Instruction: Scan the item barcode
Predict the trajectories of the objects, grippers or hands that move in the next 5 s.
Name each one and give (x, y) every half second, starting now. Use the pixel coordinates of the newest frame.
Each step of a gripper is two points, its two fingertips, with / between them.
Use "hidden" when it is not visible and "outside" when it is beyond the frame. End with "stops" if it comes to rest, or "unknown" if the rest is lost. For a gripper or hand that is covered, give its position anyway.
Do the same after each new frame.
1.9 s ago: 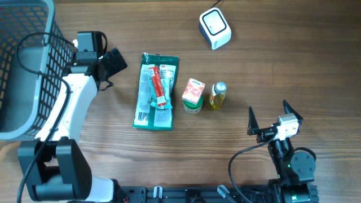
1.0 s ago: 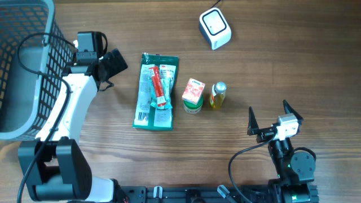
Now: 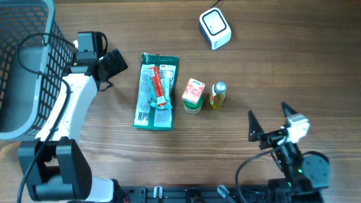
small yellow bottle with silver cap: (218, 95) (218, 95) (218, 95) (218, 95) (218, 95) (218, 95) (218, 95) (218, 95) (224, 96) (231, 96) (232, 96)
robot's right gripper: (252, 112)/(282, 103) (272, 95)/(310, 88) (260, 91)/(287, 86) (242, 82)/(267, 84) (215, 85)/(243, 85) (209, 91)/(232, 91) (211, 91)/(230, 91) (211, 90)/(229, 90) (220, 91)/(231, 91) (225, 89)/(237, 90) (225, 90)/(239, 91)

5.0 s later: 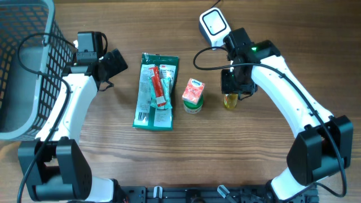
robot's right gripper: (226, 90)/(238, 91) (220, 90)/(246, 91) (220, 92)/(248, 93) (225, 86)/(255, 87) (227, 85)/(257, 88) (226, 91)/(251, 92) (228, 92)/(248, 93) (229, 93)/(247, 94) (228, 94)/(246, 95) (221, 92)/(248, 95) (213, 63)/(238, 65)

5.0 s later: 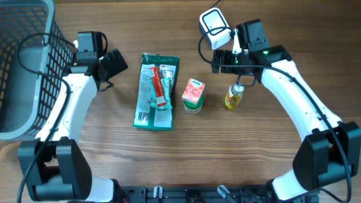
robot's right gripper: (213, 63)/(238, 65) (213, 62)/(238, 64) (213, 62)/(238, 64) (213, 62)/(238, 64) (213, 62)/(238, 64) (219, 67)/(242, 69) (222, 86)/(248, 87) (223, 92)/(244, 92) (223, 92)/(246, 92) (224, 96)/(244, 96) (229, 89)/(240, 89)

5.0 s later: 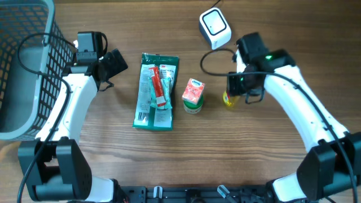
small yellow bottle with silver cap: (232, 94) (230, 89) (212, 98) (205, 104) (205, 98) (224, 61) (249, 13) hidden (227, 8) (254, 32) (286, 62)
robot's right gripper: (229, 89)/(240, 89) (241, 86)/(246, 88) (226, 96)/(226, 97) (221, 99)/(220, 100) (222, 96)/(220, 97) (230, 60)/(236, 62) (239, 10)/(252, 8) (210, 19)/(219, 12) (211, 18)/(219, 11) (297, 18)/(312, 18) (305, 59)/(316, 64)

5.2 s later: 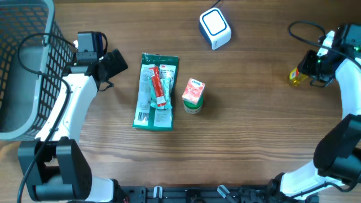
robot's right gripper: (299, 67)/(310, 71) (296, 56)/(322, 68) (198, 61)/(226, 58) (191, 87)/(219, 85) (196, 91)/(216, 91) (198, 89)/(209, 91) (198, 91)/(204, 94) (194, 93)/(202, 96) (198, 97)/(199, 98) (197, 97)/(200, 98) (203, 90)/(204, 91)

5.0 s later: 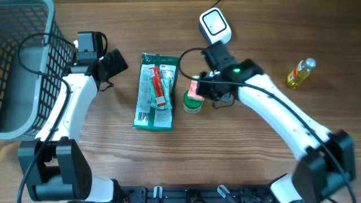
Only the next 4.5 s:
small pink and white box: (197, 89) (215, 91) (208, 98) (208, 103) (211, 105) stops
small jar with green lid: (193, 101) (193, 101) (189, 101) (186, 101) stops
robot's right gripper: (203, 90)/(204, 91) (220, 94)/(221, 94) (216, 102)/(217, 103) (208, 107)/(209, 107) (208, 107)/(225, 109) (213, 105)/(227, 108) (210, 105)/(222, 109) (218, 104)/(227, 107) (217, 104)/(224, 107) (217, 107)/(220, 108)

